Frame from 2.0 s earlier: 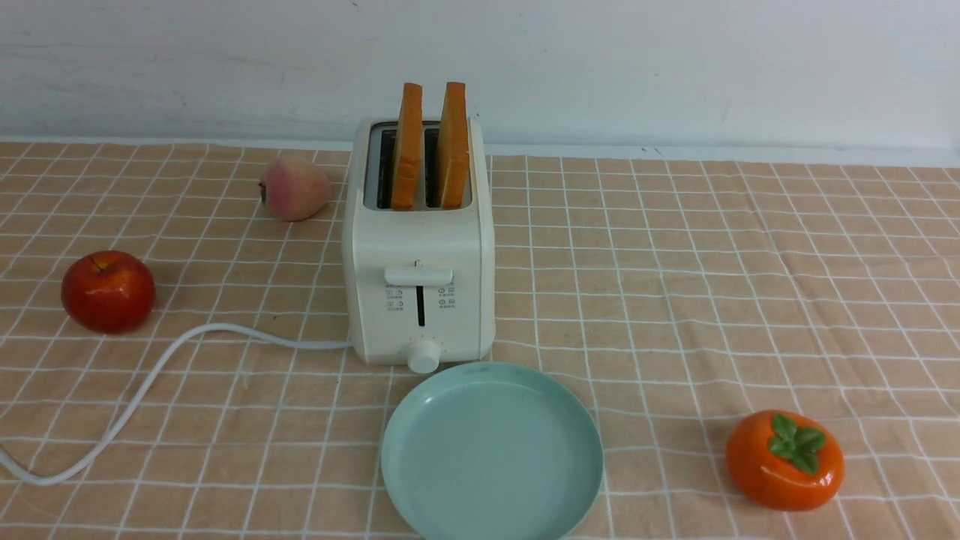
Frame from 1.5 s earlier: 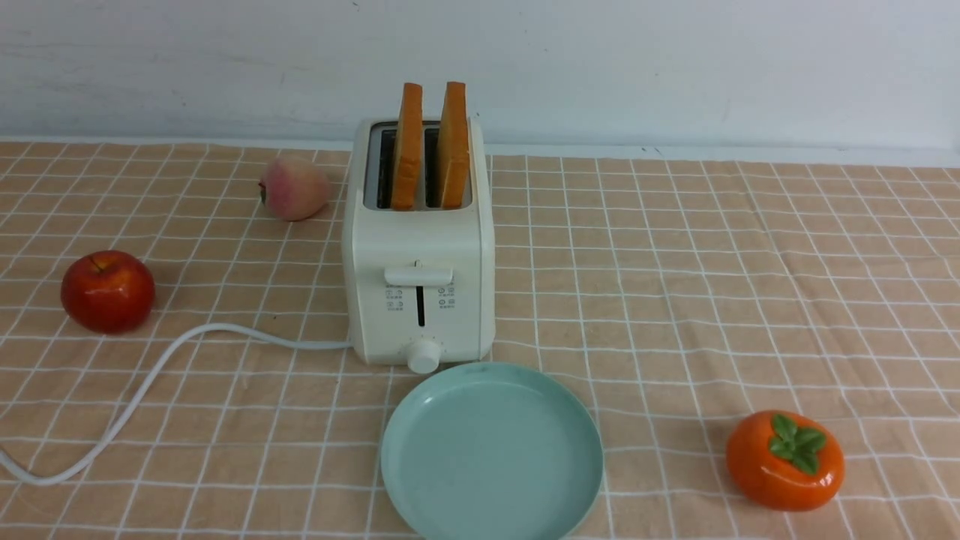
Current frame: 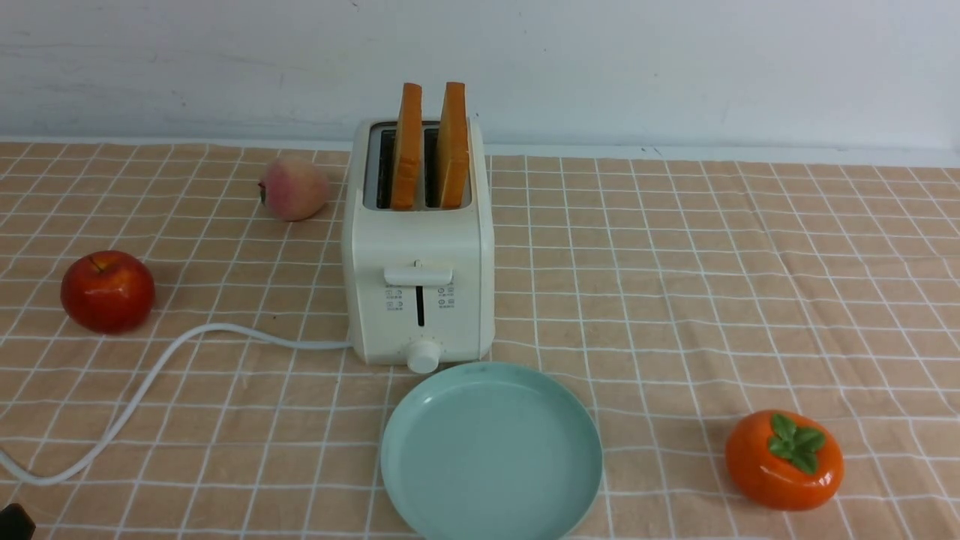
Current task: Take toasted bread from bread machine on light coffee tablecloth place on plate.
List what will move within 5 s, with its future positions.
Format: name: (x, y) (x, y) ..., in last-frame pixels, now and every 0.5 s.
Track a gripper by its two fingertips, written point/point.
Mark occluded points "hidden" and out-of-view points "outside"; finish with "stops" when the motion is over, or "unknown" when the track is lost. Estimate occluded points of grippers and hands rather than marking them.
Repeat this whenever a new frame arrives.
toasted bread slice: (453, 149) (453, 149) (453, 149) (453, 149) (453, 149) (453, 149) (453, 149) (454, 149) (459, 149) (576, 102) (720, 45)
robot's left gripper: outside/(20, 528) outside outside outside (45, 256)/(89, 241) (67, 340)/(112, 327) (77, 334)/(122, 321) (91, 341)/(135, 327) (90, 343)/(135, 329) (89, 348)/(133, 334) (90, 360)/(134, 345)
robot's right gripper: outside outside outside outside (888, 48)/(926, 61) (658, 170)/(688, 175) (444, 60)/(482, 68) (430, 111)/(491, 109) (438, 150)/(473, 149) outside outside

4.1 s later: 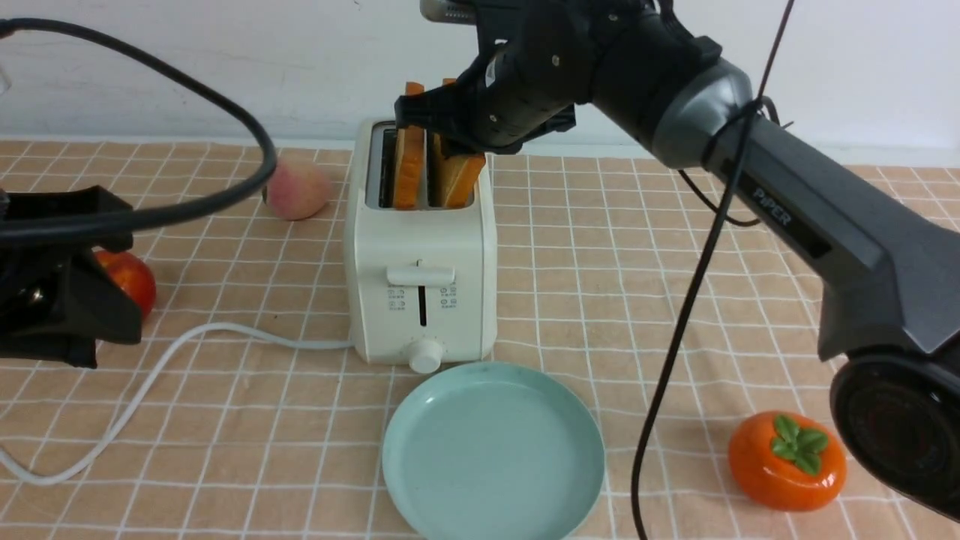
toasted bread slice: (461, 149) (605, 91) (678, 138) (523, 429) (486, 455) (498, 467) stops
toasted bread slice: (408, 149) (408, 149) (408, 149) (408, 149) (408, 149) (408, 149) (408, 149) (408, 149) (382, 110) (370, 89) (527, 322)
robot's left gripper: (90, 343)/(135, 329) (88, 351)/(133, 337) (91, 360)/(136, 346) (101, 360)/(144, 345) (101, 360)/(145, 345) (159, 268)/(196, 251) (338, 148)/(376, 146) (374, 140)/(428, 134) (395, 139)/(409, 138) outside (517, 325)/(528, 321)
robot's right gripper: (447, 143)/(464, 143) outside (687, 104)/(706, 105) (496, 377)/(507, 383) (472, 410)/(515, 419) (644, 233)/(694, 231) (718, 145)/(755, 138) (723, 153)/(760, 146) (723, 165)/(759, 156) stops

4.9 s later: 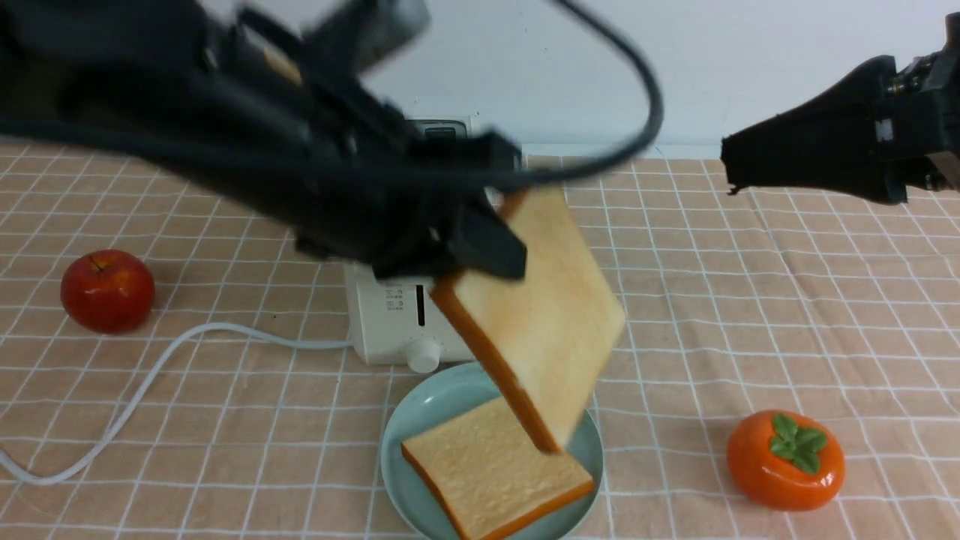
toasted bread slice: (530, 314) (519, 354) (508, 395) (495, 426) (483, 436) stops
robot's left gripper: (499, 256)/(512, 253) (484, 388)/(493, 383) (466, 412)/(508, 390) (352, 400)/(400, 405) (154, 416)/(154, 416) outside outside outside outside outside outside
robot's right gripper: (721, 163)/(757, 155) (721, 162)/(757, 154) (721, 163)/(757, 155) (747, 197)/(767, 191) (928, 324)/(928, 324) outside outside stops

